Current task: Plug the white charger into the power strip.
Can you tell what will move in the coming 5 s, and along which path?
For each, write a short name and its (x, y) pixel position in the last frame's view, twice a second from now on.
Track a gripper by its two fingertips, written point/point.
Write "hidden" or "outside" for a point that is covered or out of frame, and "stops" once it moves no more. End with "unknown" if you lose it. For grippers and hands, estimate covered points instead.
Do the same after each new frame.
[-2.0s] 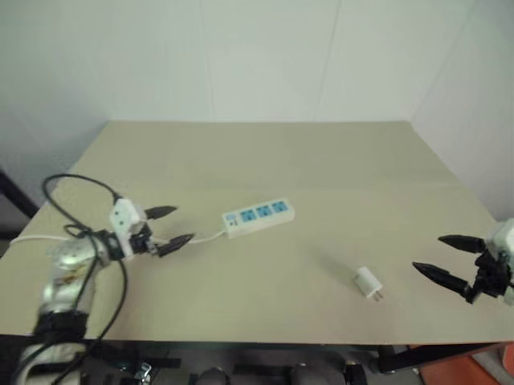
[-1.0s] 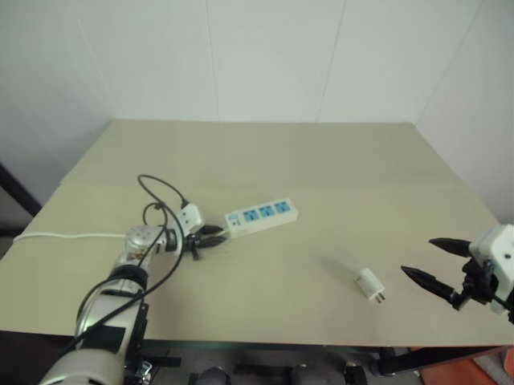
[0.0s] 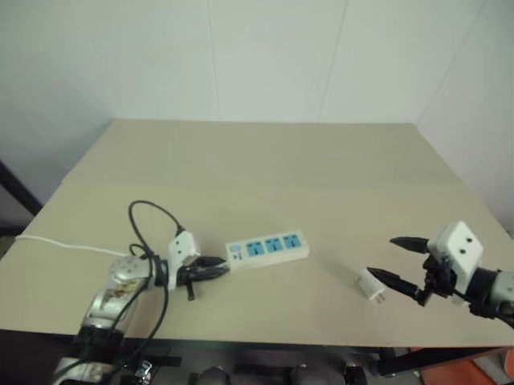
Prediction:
left gripper: (226, 260)/(230, 269) (218, 250)/(222, 283) (220, 225)/(226, 257) (234, 236)/(239, 267) (236, 236)/(243, 265) (238, 238)/(243, 264) (244, 239)/(247, 266) stops
right gripper: (390, 240)/(366, 268) (391, 245)/(369, 272) (398, 244)/(373, 271) (415, 242)/(390, 271) (418, 240)/(394, 271) (407, 240)/(382, 270) (364, 244)/(350, 267) (348, 261)/(345, 266) (349, 269)/(346, 275) (351, 273)/(349, 279) (357, 271)/(353, 278)

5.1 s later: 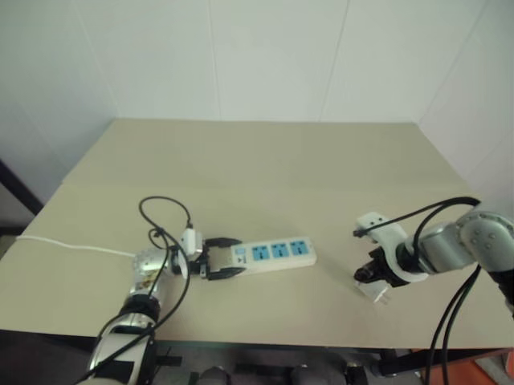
white power strip: (274, 256) (274, 259) (275, 269) (271, 274) (267, 276) stops
white charger: (373, 287) (352, 274) (282, 225) (259, 233) (250, 246) (247, 250) (247, 254) (246, 257) (248, 259) (253, 260) (254, 261)
left gripper: (243, 242)/(247, 269) (242, 244)/(245, 271) (244, 252)/(244, 280) (240, 256)/(240, 285) (235, 259)/(236, 288) stops
right gripper: (358, 271)/(354, 278) (340, 258)/(335, 264) (284, 209)/(277, 214) (262, 216)/(258, 223) (252, 230)/(250, 239) (249, 235)/(246, 245) (248, 238)/(245, 250) (247, 242)/(244, 255) (250, 244)/(247, 256) (256, 245)/(254, 256) (257, 247)/(255, 259)

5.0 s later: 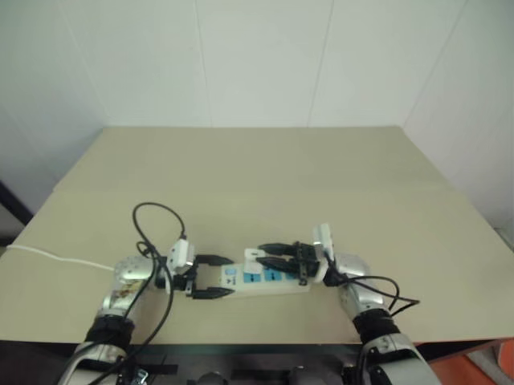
left gripper: (234, 261)/(235, 291) (232, 262)/(234, 292) (230, 263)/(232, 292) (229, 264)/(230, 293) (229, 264)/(231, 293) (226, 255)/(228, 288) (188, 237)/(192, 276) (133, 225)/(137, 265) (141, 228)/(147, 267) (149, 232)/(156, 268) (159, 236)/(167, 272)
right gripper: (257, 247)/(255, 259) (251, 247)/(249, 260) (247, 248)/(246, 261) (246, 249)/(246, 263) (248, 248)/(247, 270) (257, 236)/(257, 271) (297, 220)/(297, 256) (350, 220)/(354, 257) (354, 222)/(358, 259) (358, 225)/(361, 262) (358, 229)/(361, 266)

